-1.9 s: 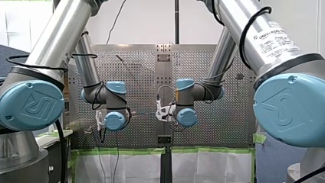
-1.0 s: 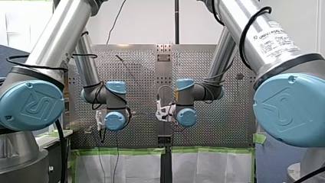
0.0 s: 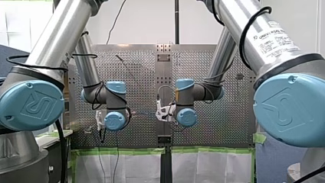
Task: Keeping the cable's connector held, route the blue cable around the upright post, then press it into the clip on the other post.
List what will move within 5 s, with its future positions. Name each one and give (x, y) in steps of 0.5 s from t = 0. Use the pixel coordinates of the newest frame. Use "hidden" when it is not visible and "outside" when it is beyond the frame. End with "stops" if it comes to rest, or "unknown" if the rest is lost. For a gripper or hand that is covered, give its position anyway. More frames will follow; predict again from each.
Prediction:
blue cable: (117, 144) (117, 144) (117, 146) (117, 147) (117, 149) (116, 150) (119, 144) (117, 135) (115, 127) (113, 120) (110, 113)
robot's left gripper: (128, 112) (128, 112) (128, 116) (128, 118) (128, 118) (129, 117) (131, 108) (127, 98) (124, 84) (121, 68) (117, 63)
robot's right gripper: (174, 108) (174, 108) (174, 108) (174, 108) (170, 120) (172, 131) (168, 118) (165, 97) (163, 79) (160, 71) (158, 61)

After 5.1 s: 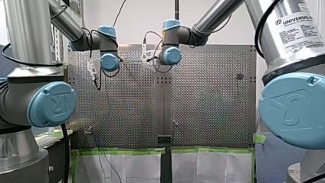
blue cable: (109, 112) (106, 107) (107, 105) (109, 105) (107, 105) (102, 106) (101, 109) (103, 113) (108, 115) (114, 116) (120, 116)
robot's left gripper: (116, 63) (111, 52) (113, 43) (113, 40) (111, 34) (109, 40) (109, 52) (108, 60) (109, 63) (111, 67) (115, 72)
robot's right gripper: (157, 59) (156, 50) (155, 41) (157, 41) (157, 44) (159, 46) (161, 50) (161, 58) (160, 67) (159, 72) (159, 79)

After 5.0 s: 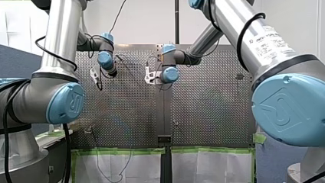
blue cable: (120, 116) (122, 114) (123, 111) (124, 111) (125, 110) stops
robot's right gripper: (159, 79) (162, 92) (164, 99) (167, 112) (168, 120) (170, 130) (178, 144) (186, 149) (191, 149) (190, 143) (189, 130)

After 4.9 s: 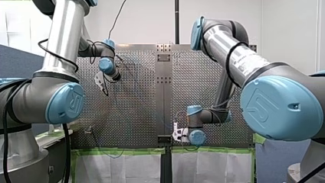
robot's left gripper: (119, 76) (119, 76) (119, 79) (114, 80) (110, 75) (111, 76) (110, 71) (110, 75) (111, 72) (111, 72) (110, 64)

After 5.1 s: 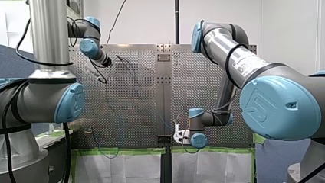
robot's left gripper: (109, 63) (109, 51) (110, 44) (115, 44) (115, 39) (115, 34) (117, 37) (116, 41) (117, 44) (114, 45) (112, 50)

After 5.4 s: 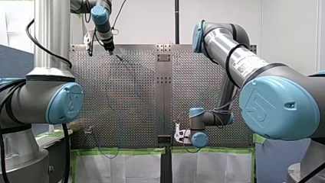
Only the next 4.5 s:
robot's left gripper: (112, 49) (114, 49) (126, 46) (136, 47) (141, 57) (139, 60) (139, 65) (140, 74) (140, 81) (142, 90)

